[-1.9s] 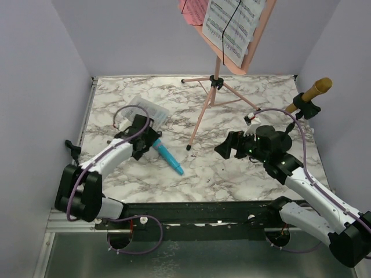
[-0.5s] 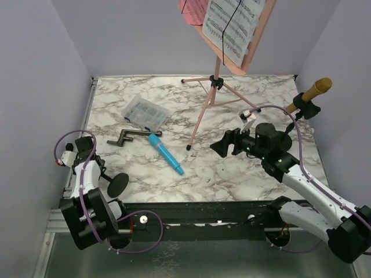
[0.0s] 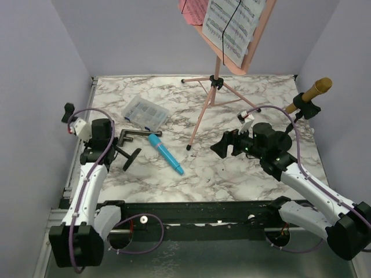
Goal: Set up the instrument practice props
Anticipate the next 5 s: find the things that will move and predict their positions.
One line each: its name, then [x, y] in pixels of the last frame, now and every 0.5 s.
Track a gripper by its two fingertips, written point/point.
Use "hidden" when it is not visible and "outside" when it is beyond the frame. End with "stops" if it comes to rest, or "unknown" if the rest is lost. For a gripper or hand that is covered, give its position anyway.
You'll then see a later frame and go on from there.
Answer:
black microphone stand: [106, 140] [187, 136] [210, 146] [214, 148] [211, 145] [212, 144] [211, 145] [208, 151] [205, 156] stops
robot's left gripper: [106, 143]/[109, 138] [191, 134]/[195, 136] [219, 149]/[220, 153] [219, 148]/[220, 158] [193, 109]/[208, 113] [205, 106]/[222, 111] [222, 106]/[222, 107] [218, 128]/[218, 130] [211, 136]/[211, 138] [175, 113]/[185, 124] [175, 131]/[182, 135]
robot's right gripper: [211, 146]/[226, 140] [209, 146]/[220, 136] [211, 136]/[215, 132] [217, 129]/[217, 129] [212, 127]/[213, 127] [213, 126]/[214, 125] [213, 126]/[217, 125] [207, 154]/[220, 137] [209, 150]/[222, 134] [211, 152]/[223, 135] [210, 150]/[214, 131]

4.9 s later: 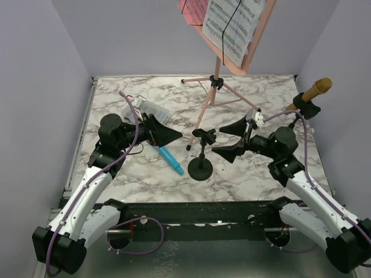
blue toy microphone: [166, 154] [166, 154] [166, 154] [166, 154] [166, 154] [167, 148] [171, 117] [189, 119] [198, 126] [202, 131] [203, 132]
robot's left gripper: [174, 130]/[182, 133] [180, 132]/[184, 138] [180, 133]/[184, 138] [160, 138]/[171, 129] [153, 147]/[162, 134] [153, 143]/[158, 138] [171, 101]/[179, 106] [194, 107]/[198, 118] [207, 116]/[211, 126] [211, 119]/[214, 130] [204, 117]/[210, 139]
robot's right gripper: [212, 149]/[219, 130] [208, 150]/[206, 128] [205, 141]/[204, 135] [206, 142]/[205, 135] [207, 143]/[206, 135] [207, 143]/[206, 136] [207, 143]/[206, 136] [207, 143]/[206, 135] [207, 143]/[206, 136] [210, 150]/[210, 131] [207, 139]/[207, 125]

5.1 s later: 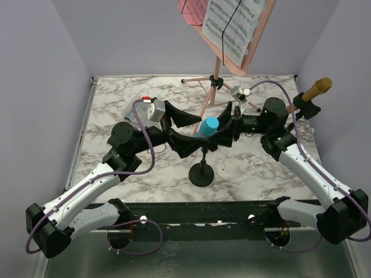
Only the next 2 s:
blue toy microphone: [203, 133] [201, 136] [200, 140] [200, 141] [202, 142]
robot's left gripper: [202, 119]/[209, 139] [192, 132]/[201, 146] [186, 137]/[195, 150] [161, 117]/[177, 128] [98, 87]/[121, 97]
robot's right gripper: [206, 139]/[206, 129] [204, 141]/[203, 135] [203, 147]/[203, 142] [215, 114]/[230, 106] [283, 90]/[311, 83]

